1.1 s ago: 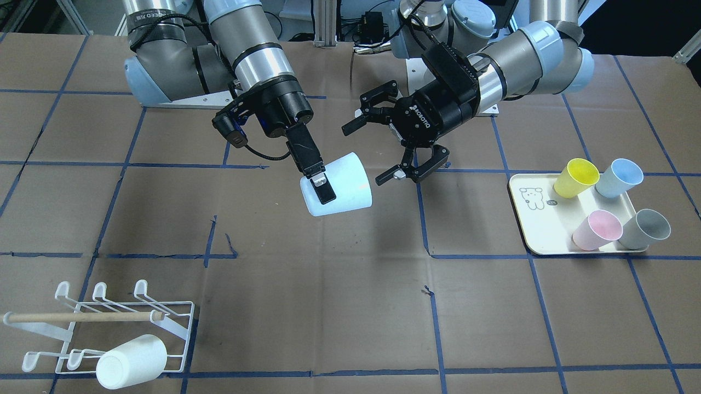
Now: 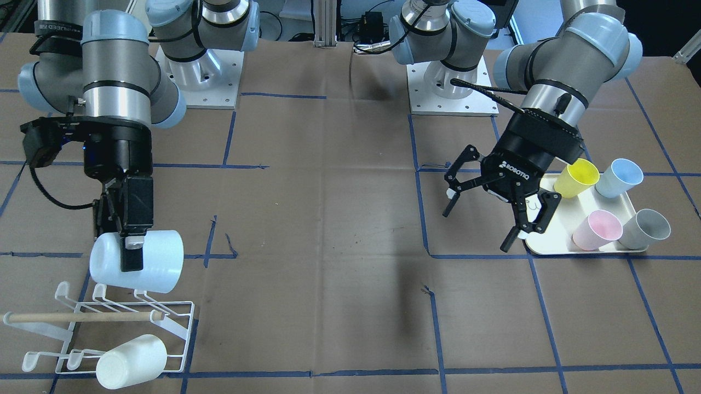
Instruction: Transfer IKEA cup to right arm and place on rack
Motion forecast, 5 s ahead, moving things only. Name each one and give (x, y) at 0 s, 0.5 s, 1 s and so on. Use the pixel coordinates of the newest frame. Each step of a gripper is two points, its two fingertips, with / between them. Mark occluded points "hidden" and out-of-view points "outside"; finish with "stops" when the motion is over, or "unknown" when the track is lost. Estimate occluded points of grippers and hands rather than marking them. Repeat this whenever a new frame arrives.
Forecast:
pale blue cup: (137, 260) (83, 294) (29, 328) (16, 343) (17, 352) (18, 360) (34, 366) (47, 367) stops
robot's left gripper: (496, 249)/(444, 217) (528, 258)/(472, 236) (523, 216)/(469, 205) (508, 150)/(457, 146) (513, 142)/(462, 140) (517, 162)/(465, 160) (514, 168)/(461, 165) stops
robot's right gripper: (136, 269)/(120, 273) (69, 306)/(37, 304) (11, 338)/outside outside outside (11, 386)/outside (23, 379)/outside (25, 375)/outside (2, 363)/outside (45, 325)/outside (120, 259)/(57, 261)

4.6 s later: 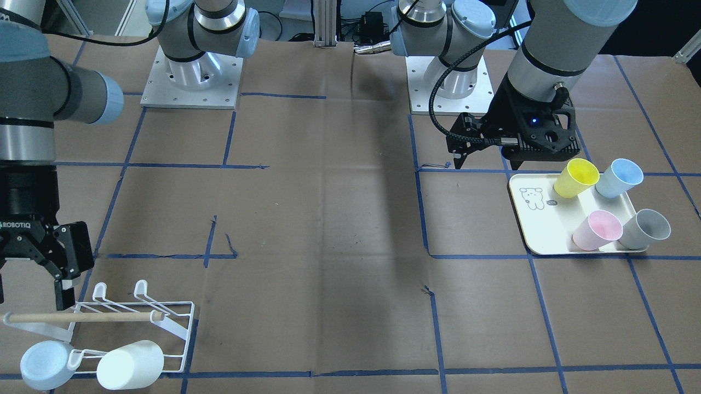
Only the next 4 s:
robot's right gripper: (65, 308)/outside (146, 238)/(84, 241) (193, 178)/(138, 179) (220, 143)/(166, 142) stops

